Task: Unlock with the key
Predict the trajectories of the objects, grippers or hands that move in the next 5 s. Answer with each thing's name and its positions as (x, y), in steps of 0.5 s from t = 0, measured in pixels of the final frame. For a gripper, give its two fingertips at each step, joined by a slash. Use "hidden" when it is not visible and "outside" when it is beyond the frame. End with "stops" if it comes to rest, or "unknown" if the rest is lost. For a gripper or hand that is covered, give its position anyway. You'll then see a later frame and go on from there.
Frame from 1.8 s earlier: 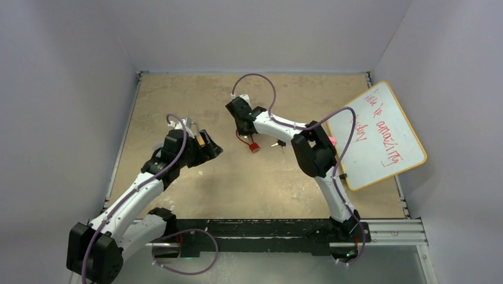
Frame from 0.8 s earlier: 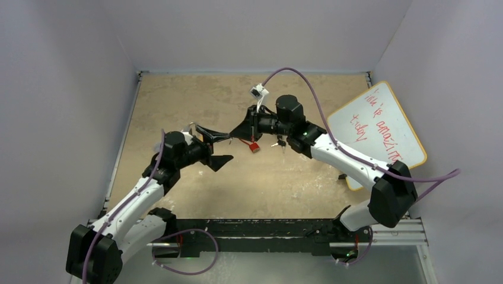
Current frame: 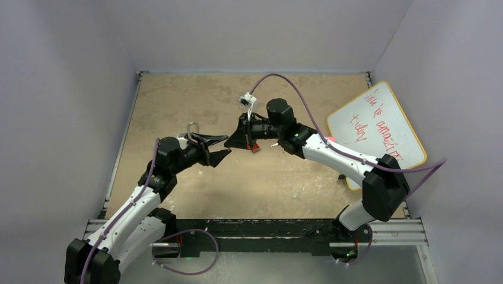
small silver keys on a ring: (226, 146) (227, 147) (225, 144) (223, 140) (221, 136) (220, 133) (220, 134) (223, 137) stops
robot's left gripper: (230, 149)/(227, 137) (227, 145)/(227, 143) (225, 142)/(225, 141) (222, 126)/(222, 127) (221, 120)/(221, 121) (220, 120)/(220, 120) (219, 120)/(220, 120) (219, 119)/(222, 122) (225, 128)/(227, 129) (226, 134)/(226, 135) (226, 132)/(226, 132)
robot's right gripper: (225, 144)/(225, 144) (225, 145)/(225, 145) (226, 147)/(232, 142) (227, 135)/(232, 130) (224, 130)/(226, 127) (221, 130)/(222, 128) (219, 129)/(219, 129) (223, 135)/(223, 135) (227, 141)/(227, 141) (227, 141)/(227, 141) (225, 138)/(226, 135)

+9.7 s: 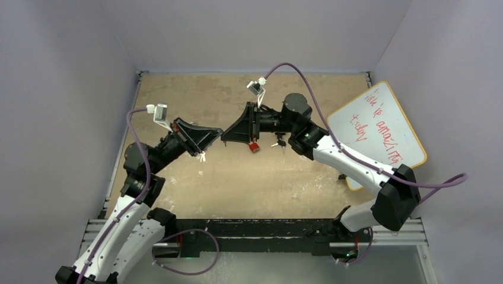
red cable padlock: (248, 140) (248, 140) (248, 140) (248, 140) (248, 140) (248, 140) hidden hidden (222, 128) (231, 140) (233, 145)
small silver keys on a ring: (224, 139) (224, 140) (238, 141) (263, 150) (283, 160) (287, 162) (285, 161) (271, 157) (247, 155) (246, 160) (246, 163)
robot's left gripper: (221, 128)/(221, 129) (221, 129)/(221, 129) (213, 127)/(219, 130) (220, 136)/(228, 131) (243, 149)/(258, 142) (245, 150)/(262, 146) (248, 148)/(255, 146) (228, 131)/(236, 127) (223, 140)/(230, 135) (232, 151)/(238, 145) (232, 154)/(238, 148)
robot's right gripper: (221, 137)/(222, 135) (222, 135)/(222, 135) (235, 141)/(235, 141) (262, 148)/(262, 148) (285, 158)/(285, 158) (289, 159)/(289, 159) (289, 160)/(289, 160) (273, 154)/(273, 154) (247, 152)/(247, 152) (246, 158)/(246, 158) (246, 161)/(246, 161)

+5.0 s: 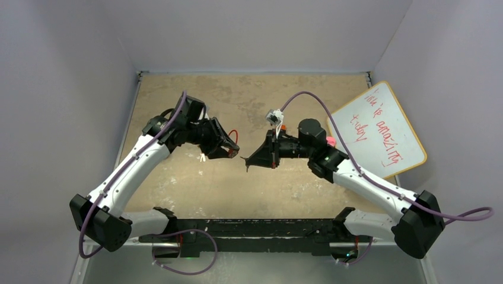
red cable padlock: (233, 145) (233, 146) (229, 136) (214, 127) (214, 126) (213, 126) (213, 125) (212, 123) (210, 123) (206, 120) (204, 119)
small silver keys on a ring: (246, 163) (245, 164) (243, 161) (229, 150) (225, 149) (223, 147) (221, 146) (221, 146) (220, 145) (216, 142) (215, 140)
robot's left gripper: (232, 154)/(238, 148) (232, 155)/(238, 149) (229, 146)/(235, 140) (217, 138)/(223, 132) (217, 137)/(223, 131) (216, 137)/(222, 131) (216, 136)/(222, 130) (215, 136)/(221, 130) (215, 135)/(221, 129) (212, 134)/(217, 127) (210, 131)/(215, 125)
robot's right gripper: (246, 161)/(246, 161) (245, 162)/(245, 162) (244, 159)/(244, 159) (230, 148)/(230, 148) (225, 149)/(225, 149) (224, 145)/(224, 145) (223, 143)/(223, 143) (223, 144)/(223, 144) (223, 142)/(223, 142) (219, 140)/(219, 140) (216, 138)/(216, 138)

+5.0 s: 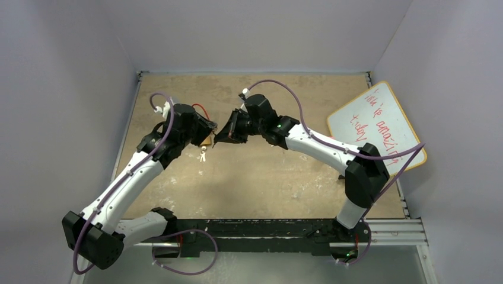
red cable padlock: (204, 118) (205, 120) (206, 121) (206, 121) (207, 118) (210, 113) (212, 104) (214, 96) (218, 96) (227, 108) (229, 110)
small silver keys on a ring: (215, 140) (216, 139) (217, 139) (215, 139) (217, 136) (222, 132) (225, 125) (229, 119) (230, 123) (228, 131) (228, 134)
robot's left gripper: (210, 131)/(215, 125) (211, 132)/(216, 125) (212, 132)/(217, 125) (213, 133)/(218, 126) (216, 135)/(220, 128) (220, 123)/(223, 117) (226, 114)/(227, 110) (224, 111)/(225, 108) (226, 110)/(229, 111) (226, 119)/(231, 128) (233, 125)/(237, 135)
robot's right gripper: (216, 138)/(216, 138) (218, 135)/(218, 135) (218, 136)/(218, 136) (216, 135)/(216, 135) (219, 137)/(219, 137) (223, 127)/(223, 127) (227, 121)/(227, 121) (245, 119)/(241, 125) (243, 121)/(248, 118) (246, 117)/(251, 110) (242, 123)/(243, 113)

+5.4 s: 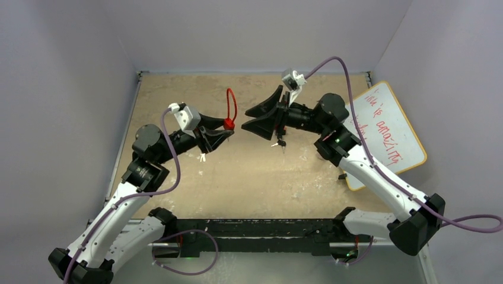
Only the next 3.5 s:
red cable padlock: (230, 111) (231, 113) (231, 116) (233, 122) (235, 128) (237, 133) stops
small silver keys on a ring: (229, 136) (227, 141) (225, 146) (228, 151) (232, 155) (235, 158) stops
robot's left gripper: (228, 121)/(233, 129) (229, 125)/(234, 132) (224, 131)/(230, 137) (212, 146)/(219, 150) (225, 155)/(232, 154) (226, 141)/(245, 139) (200, 120)/(222, 118) (127, 131)/(155, 126)
robot's right gripper: (242, 125)/(245, 113) (230, 109)/(230, 109) (240, 110)/(240, 110) (275, 104)/(292, 100) (276, 108)/(292, 106) (281, 115)/(298, 112) (300, 116)/(325, 115) (345, 107)/(374, 115)

